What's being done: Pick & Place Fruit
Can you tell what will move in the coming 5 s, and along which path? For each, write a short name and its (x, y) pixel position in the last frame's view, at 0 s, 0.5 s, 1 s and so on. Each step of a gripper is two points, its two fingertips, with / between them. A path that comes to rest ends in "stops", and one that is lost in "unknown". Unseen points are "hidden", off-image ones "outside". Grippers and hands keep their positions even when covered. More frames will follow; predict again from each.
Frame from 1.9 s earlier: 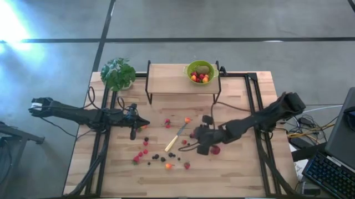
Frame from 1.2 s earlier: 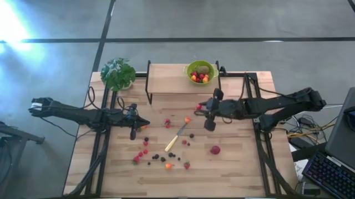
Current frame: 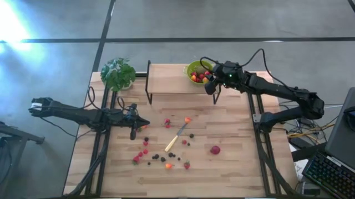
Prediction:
robot's right gripper: (205, 75)/(207, 72) (206, 72)/(208, 70) (204, 72)/(207, 70) (204, 73)/(208, 69) (205, 72)/(209, 68) (200, 92)/(202, 88) (196, 129)/(196, 125) (191, 140)/(191, 134) (190, 143)/(191, 136) (190, 140)/(190, 134) (190, 139)/(191, 133)

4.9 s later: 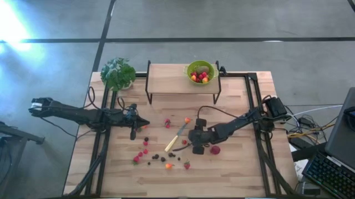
blackberry: hidden hidden hidden hidden (190, 122) (197, 93) (205, 77) (209, 77) stops
robot's right gripper: (190, 139)/(191, 132) (190, 138)/(190, 134) (190, 138)/(191, 134) (190, 137)/(191, 133) (188, 126)/(189, 121) (197, 93)/(199, 88) (204, 77)/(206, 73) (208, 75)/(211, 72) (208, 74)/(211, 71) (198, 91)/(199, 89) (195, 114)/(196, 110)

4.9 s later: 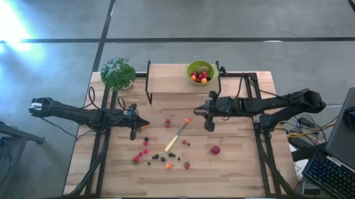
orange cherry: (187, 120) (187, 120) (187, 120) (187, 120) (187, 120) (187, 120) (188, 116) (188, 110) (192, 97) (202, 75) (207, 68)
robot's right gripper: (196, 112)/(196, 109) (189, 119)/(190, 114) (186, 121)/(189, 113) (185, 122)/(188, 114) (185, 121)/(188, 114) (186, 120)/(188, 116) (186, 119)/(188, 116) (186, 115)/(187, 112) (193, 99)/(194, 95) (203, 73)/(205, 70) (205, 70)/(208, 68)

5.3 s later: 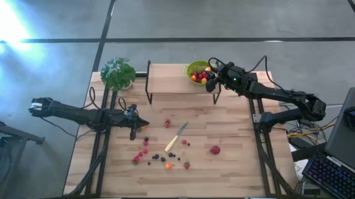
orange cherry: (208, 69) (209, 71) (209, 78) stops
robot's right gripper: (206, 71)/(210, 68) (207, 73)/(210, 70) (206, 73)/(211, 69) (205, 77)/(209, 72) (199, 110)/(199, 105) (194, 137)/(194, 131) (190, 143)/(191, 137) (189, 146)/(190, 139) (188, 147)/(189, 142) stops

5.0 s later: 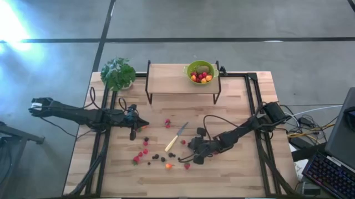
small dark blueberry: (189, 144) (189, 140) (191, 131) (196, 100) (204, 80) (209, 74) hidden hidden hidden hidden hidden
robot's right gripper: (188, 146)/(188, 144) (188, 146)/(188, 144) (189, 133)/(189, 131) (195, 100)/(196, 98) (202, 79)/(204, 78) (207, 72)/(208, 71) (207, 73)/(209, 71) (206, 72)/(210, 69) (197, 84)/(200, 78) (193, 112)/(195, 106) (197, 133)/(197, 127)

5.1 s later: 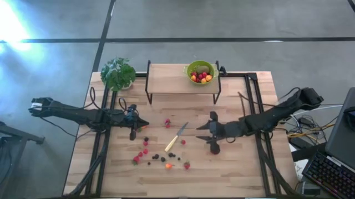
small red berry: (183, 142) (183, 142) (183, 142) (183, 142) (183, 142) (183, 142) (183, 143) (185, 138) (188, 133) (194, 117) (203, 95)
robot's right gripper: (197, 136)/(197, 129) (189, 144)/(189, 137) (185, 145)/(186, 139) (184, 145)/(185, 138) (183, 146)/(185, 137) (181, 147)/(182, 140) (182, 145)/(183, 141) (182, 145)/(183, 141) (185, 140)/(186, 136) (192, 113)/(194, 108) (202, 83)/(205, 80)

